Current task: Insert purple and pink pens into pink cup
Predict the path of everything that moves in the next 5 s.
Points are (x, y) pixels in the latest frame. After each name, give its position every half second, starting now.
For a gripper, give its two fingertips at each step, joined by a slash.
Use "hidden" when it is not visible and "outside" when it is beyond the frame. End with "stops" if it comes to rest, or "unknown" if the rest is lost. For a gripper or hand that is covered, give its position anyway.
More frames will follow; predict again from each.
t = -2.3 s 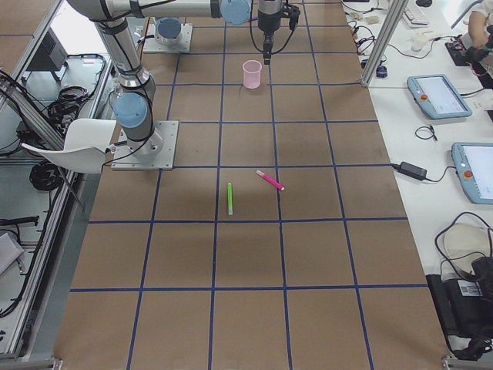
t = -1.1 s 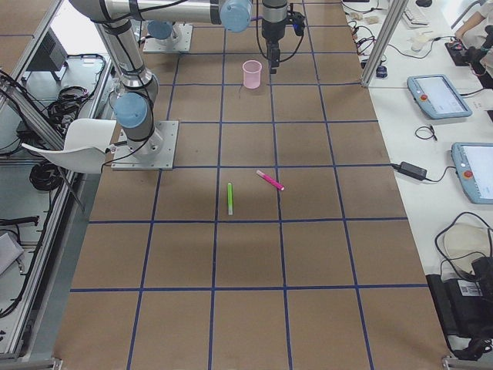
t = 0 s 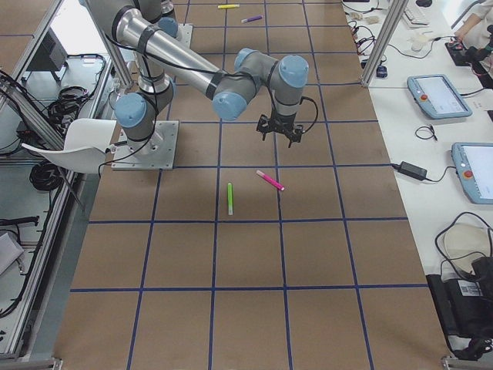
pink pen: (270, 180) (270, 180) (270, 180) (270, 180) (270, 180) (270, 180) (273, 175) (277, 165) (276, 138) (270, 106) (261, 87)
purple pen: (252, 19) (252, 19) (252, 19) (252, 19) (252, 19) (252, 19) (252, 19) (252, 19) (255, 11) (260, 1) hidden
robot's left gripper: outside outside (255, 1)/(262, 8) (257, 9)/(264, 16) (258, 13)/(265, 20) (258, 16)/(263, 22) (258, 18)/(262, 22) (258, 20)/(260, 21) (263, 10)/(264, 12) outside outside
robot's right gripper: (265, 139)/(289, 146) (272, 163)/(294, 159) (275, 177)/(292, 167) (273, 187)/(287, 177) (271, 190)/(284, 180) (272, 189)/(282, 182) (276, 188)/(279, 186) (277, 174)/(281, 172) (275, 141)/(279, 140) (269, 111)/(273, 111) (260, 83)/(264, 83)

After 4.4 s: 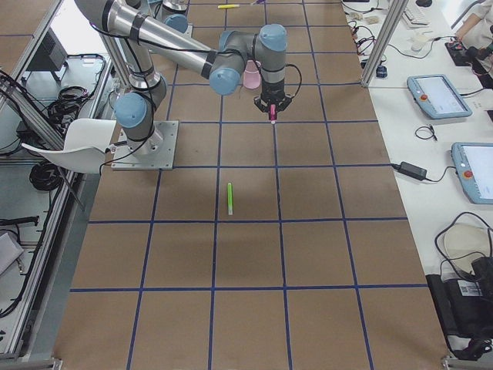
pink pen: (273, 112) (264, 92) (254, 73) (250, 66) (250, 68) (251, 71) (251, 73) stops
robot's left gripper: (268, 0)/(269, 1) outside outside outside outside outside outside outside (290, 6)/(292, 8) (286, 26)/(287, 28) (276, 41)/(278, 42)
robot's right gripper: (270, 118)/(275, 118) (263, 90)/(267, 90) (252, 72)/(256, 72) (249, 69)/(253, 68) (250, 71)/(253, 70) (251, 72)/(255, 71) (247, 70)/(260, 69) (252, 60)/(272, 59) (260, 55)/(281, 58) (264, 55)/(283, 63) (263, 49)/(273, 62)

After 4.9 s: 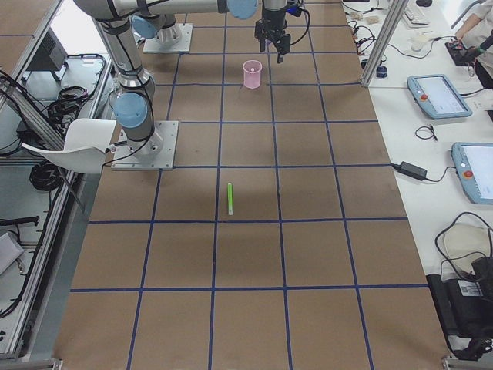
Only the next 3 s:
robot's left gripper: (277, 39)/(279, 41) (271, 47)/(272, 49) (268, 50)/(269, 52) (265, 53)/(267, 55) (262, 49)/(269, 57) (271, 30)/(276, 42) outside/(278, 7)

